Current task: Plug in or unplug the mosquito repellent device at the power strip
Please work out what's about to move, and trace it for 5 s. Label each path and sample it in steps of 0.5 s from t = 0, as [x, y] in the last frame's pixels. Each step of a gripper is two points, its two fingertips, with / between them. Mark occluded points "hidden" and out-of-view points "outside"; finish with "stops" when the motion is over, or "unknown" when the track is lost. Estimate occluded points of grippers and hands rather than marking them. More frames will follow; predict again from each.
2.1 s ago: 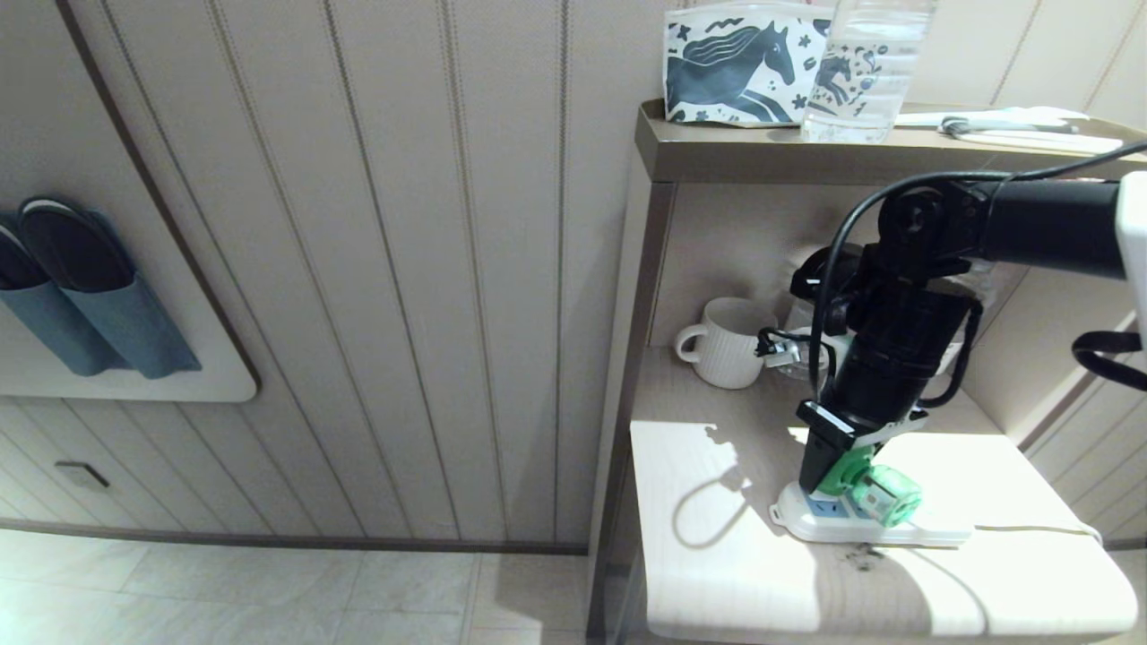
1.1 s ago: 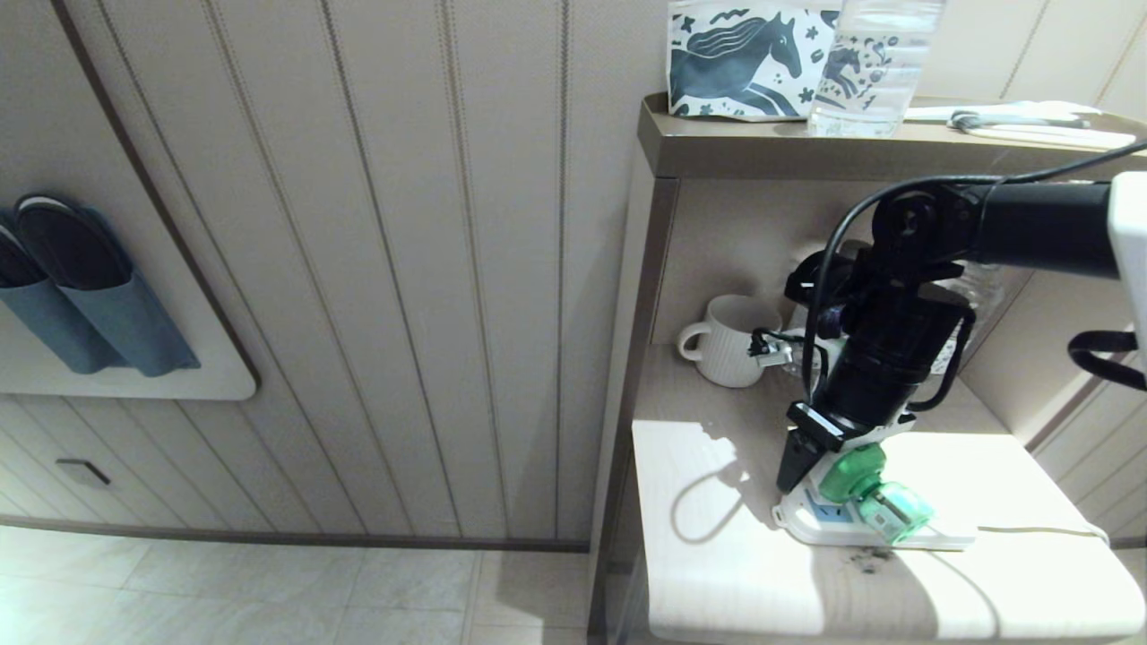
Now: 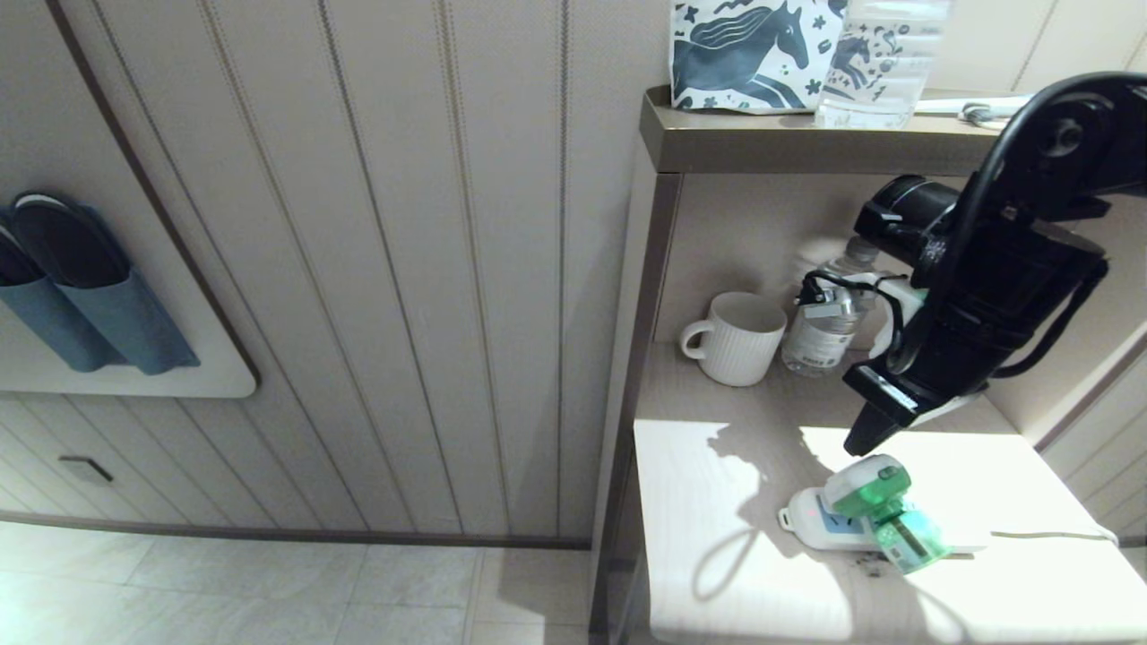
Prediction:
green and white mosquito repellent device: [882, 509] [883, 507] [873, 491] stops
robot's right gripper: [859, 436]/[861, 435] [871, 426]/[873, 425] [864, 397]/[867, 396] [877, 356]/[880, 355] [895, 364]/[897, 363] [1034, 378]/[1037, 376] outside outside outside outside outside

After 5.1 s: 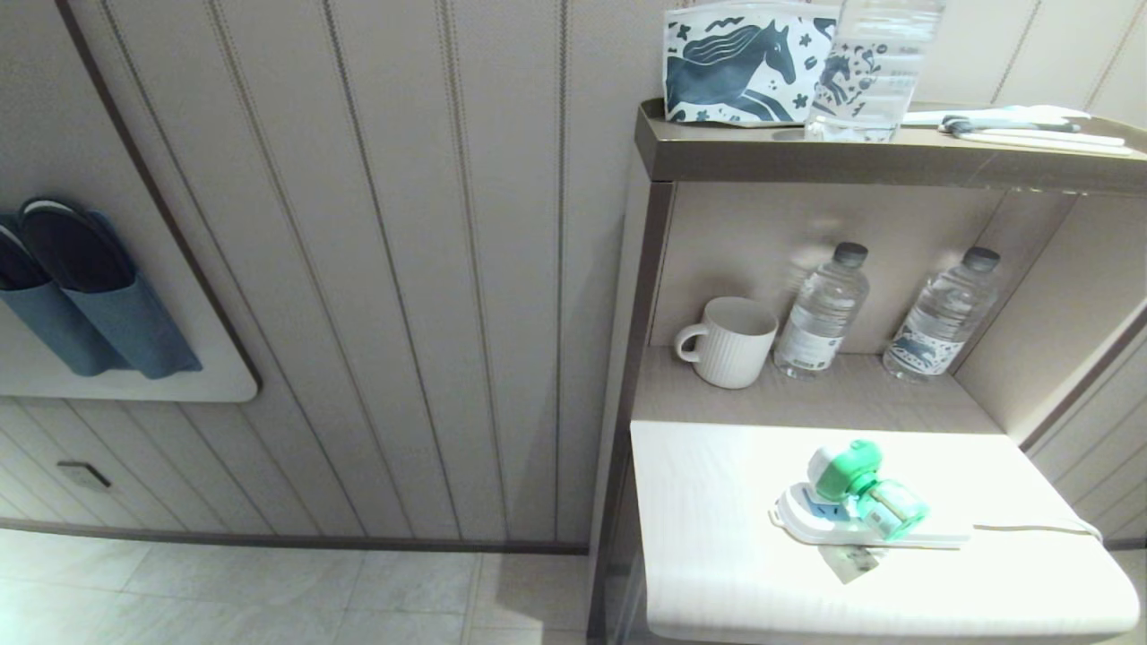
robot's right gripper: outside outside outside outside outside outside [1016, 429]/[1019, 428] [934, 457]/[952, 447] [882, 473]/[945, 440] [835, 485]/[912, 445] [828, 504]/[910, 460]

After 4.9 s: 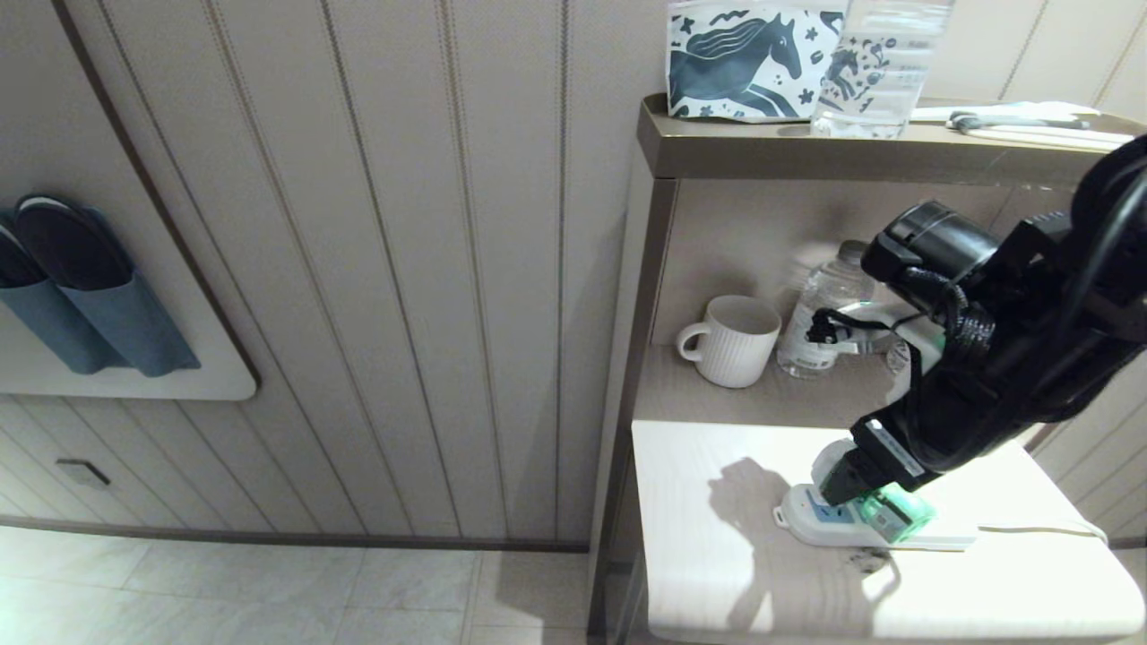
green and white mosquito repellent device: [869, 491] [869, 491] [869, 491] [869, 491] [869, 491] [870, 491] [876, 491] [878, 491] [862, 489] [797, 485] [758, 478]
white power strip with blue sockets: [878, 518] [878, 518] [878, 518] [878, 518] [878, 518] [879, 518] [884, 518] [886, 517] [871, 515] [805, 510] [767, 502]
robot's right gripper: [826, 499]/[907, 456] [819, 504]/[902, 461] [817, 513]/[902, 470] [809, 511]/[896, 473] [813, 507]/[903, 475] [816, 503]/[907, 472] [807, 501]/[896, 471] [830, 500]/[877, 484] [812, 496]/[859, 480] [738, 484]/[785, 468] [704, 493]/[750, 475]

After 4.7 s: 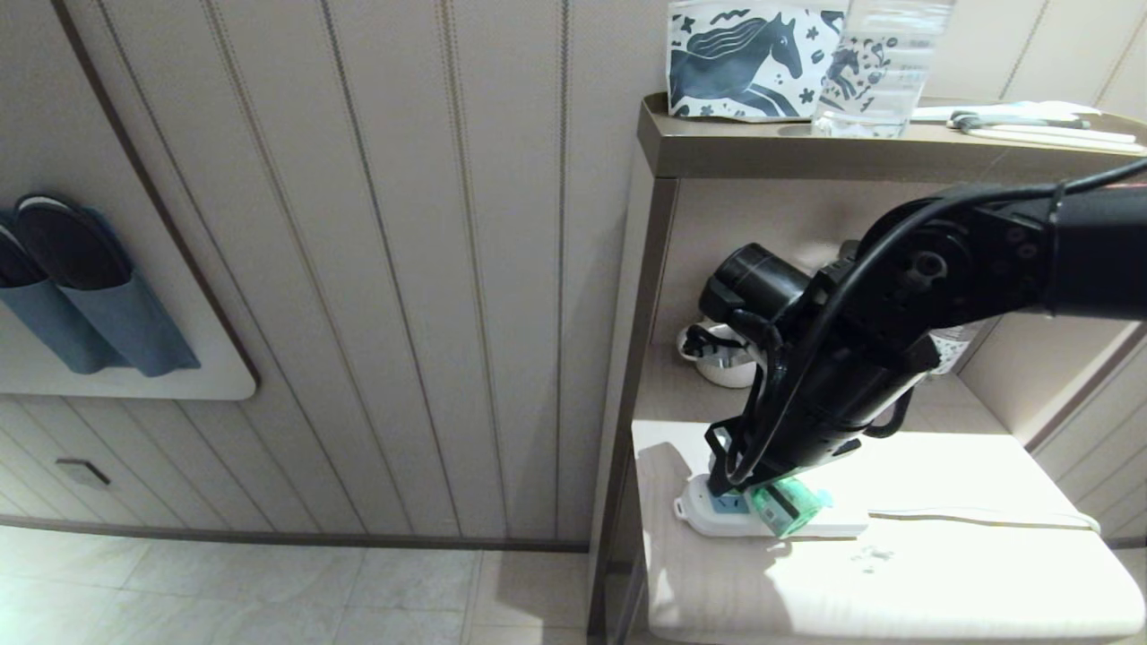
green and white mosquito repellent device: [767, 484] [750, 473] [733, 463] [720, 463] [715, 468] [715, 466] stops
white power strip with blue sockets: [774, 507] [761, 497] [747, 488] [738, 488] stops
robot's left gripper: outside outside [208, 517]/[210, 518] [460, 456]/[462, 457] [559, 469]/[560, 470] [611, 450]/[613, 451] [646, 476]/[648, 476] [655, 474]/[657, 475] [664, 479]/[666, 480] [673, 488]/[675, 489] [668, 497]/[670, 498]
robot's right gripper: [713, 489]/[760, 472] [695, 479]/[741, 462] [684, 470]/[730, 452] [671, 469]/[717, 451] [667, 476]/[712, 458] [669, 477]/[714, 461] [666, 471]/[712, 455] stops

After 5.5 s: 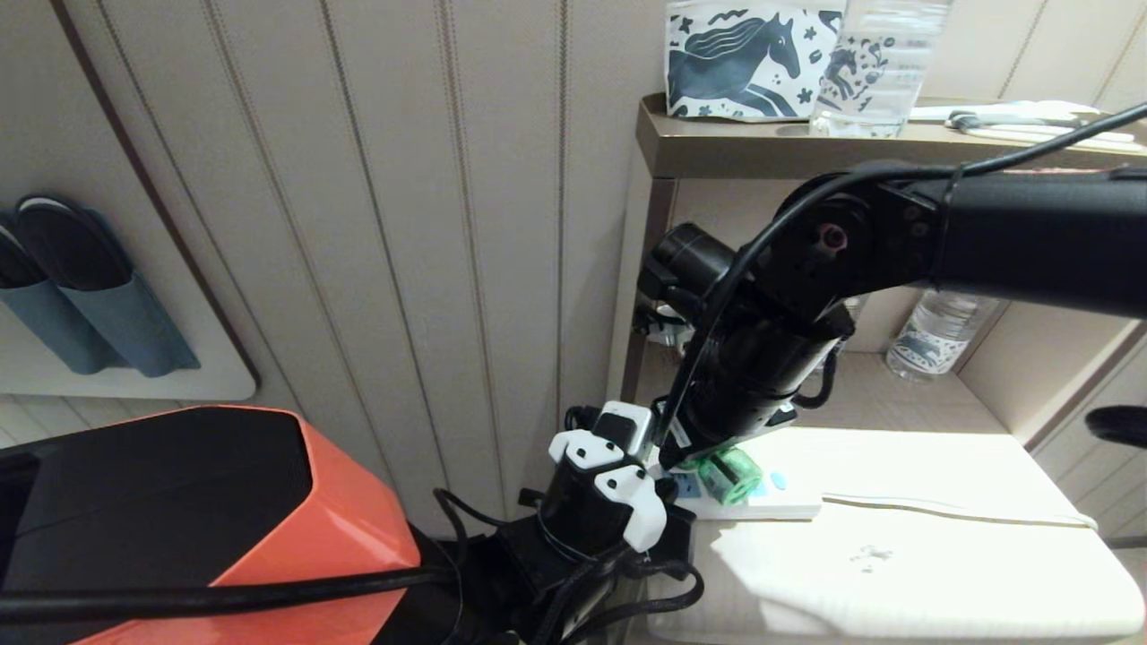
green and white mosquito repellent device: [710, 455] [716, 452] [735, 446] [768, 470] [868, 506] [997, 553] [1071, 584] [1075, 584] [1057, 571] [1047, 554] [1037, 536]
robot's left gripper: [666, 504]/[668, 505] [668, 505]/[670, 506] [668, 497]/[670, 498] [669, 492]/[671, 493] [669, 476]/[671, 477] [631, 423]/[633, 423] [448, 375]/[450, 375] [257, 403]/[259, 403] [96, 545]/[99, 545] outside outside
robot's right gripper: [654, 464]/[700, 447] [666, 461]/[713, 443] [684, 453]/[734, 435] [712, 479]/[764, 456] [787, 514]/[841, 485] [922, 580]/[977, 541] [1003, 616]/[1058, 575] [1001, 607]/[1058, 570] [973, 591]/[1031, 561] [958, 545]/[1024, 523] [962, 535]/[1029, 516]

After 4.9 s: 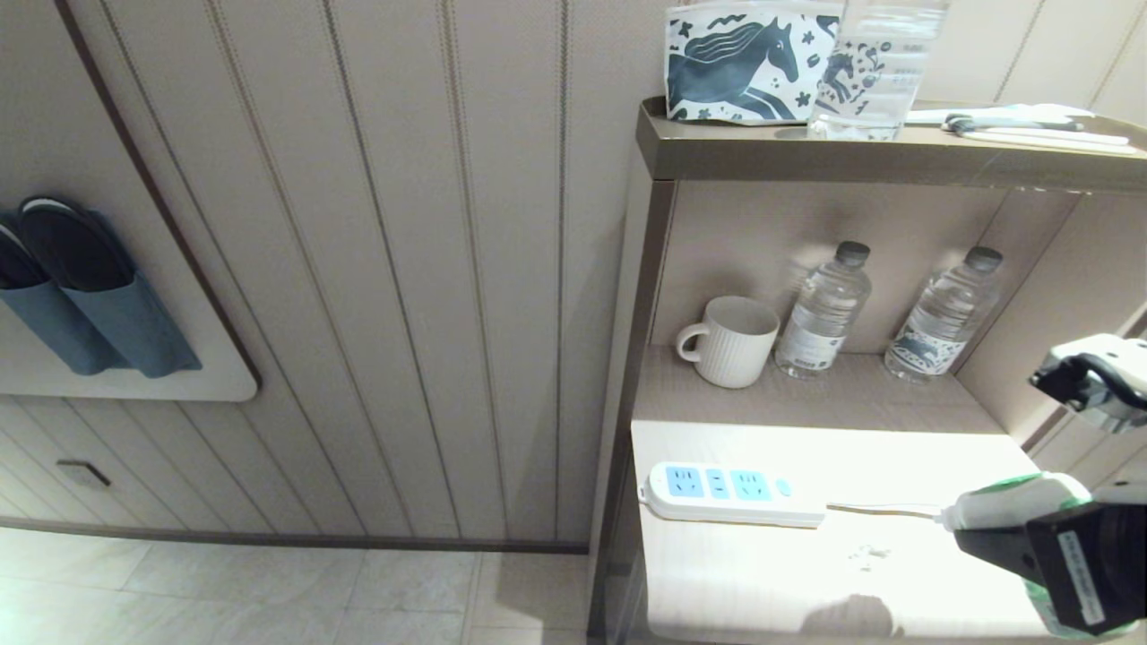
green and white mosquito repellent device: [1039, 541] [1031, 520] [1015, 497] [995, 481] [964, 468] [902, 449] [825, 428] [758, 411] [731, 416] stops
robot's right gripper: [958, 536]/[1024, 517] [972, 529]/[1040, 513] [924, 477]/[987, 464] [925, 467]/[990, 456] [895, 444]/[959, 438] [839, 421]/[900, 417] [771, 411]/[827, 406] [723, 389]/[775, 389] [703, 394]/[752, 394] stops

